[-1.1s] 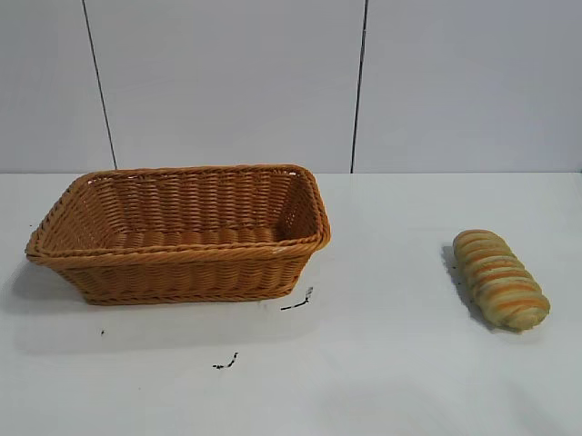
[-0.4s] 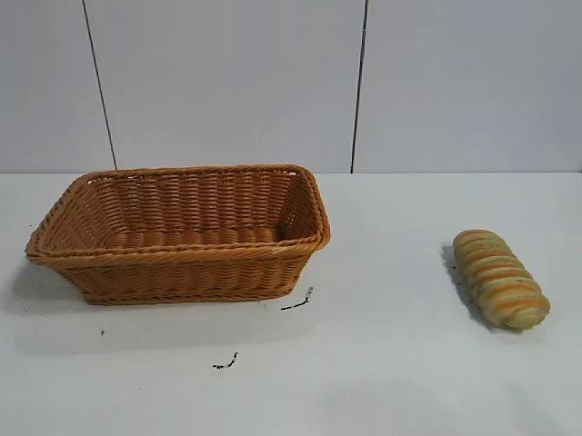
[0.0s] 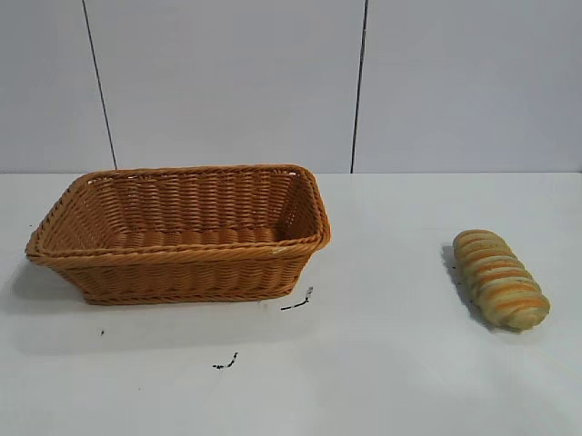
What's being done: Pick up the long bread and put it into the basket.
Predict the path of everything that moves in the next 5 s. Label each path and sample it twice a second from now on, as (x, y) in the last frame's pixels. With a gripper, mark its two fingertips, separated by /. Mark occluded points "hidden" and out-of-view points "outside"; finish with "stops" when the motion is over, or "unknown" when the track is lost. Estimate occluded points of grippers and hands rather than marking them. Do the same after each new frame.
long striped bread: (500, 279) (500, 279) (500, 279) (500, 278) (505, 266) (510, 254) (463, 221) (359, 167) (255, 113) (193, 110) (182, 172)
black robot gripper: outside outside (496, 148)/(580, 147) (463, 217)/(554, 217) (474, 231)/(546, 228) (485, 244)/(539, 239) (442, 227)/(485, 218) (341, 176)/(378, 163) (241, 126)/(272, 108) (179, 124)/(207, 105) (167, 186)/(195, 167)

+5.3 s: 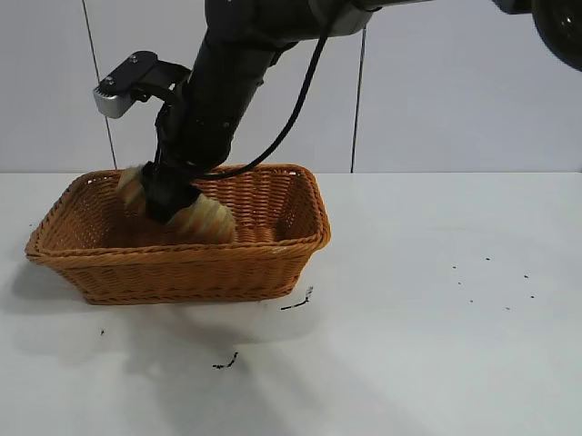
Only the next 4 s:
long striped bread: (176, 207) (157, 228) (148, 237) stops
black robot gripper: (160, 221)/(188, 202) (145, 134)/(210, 116) (240, 86)/(314, 75) (355, 79)/(425, 73) (426, 79)/(496, 74) (498, 79)/(568, 75) outside outside outside

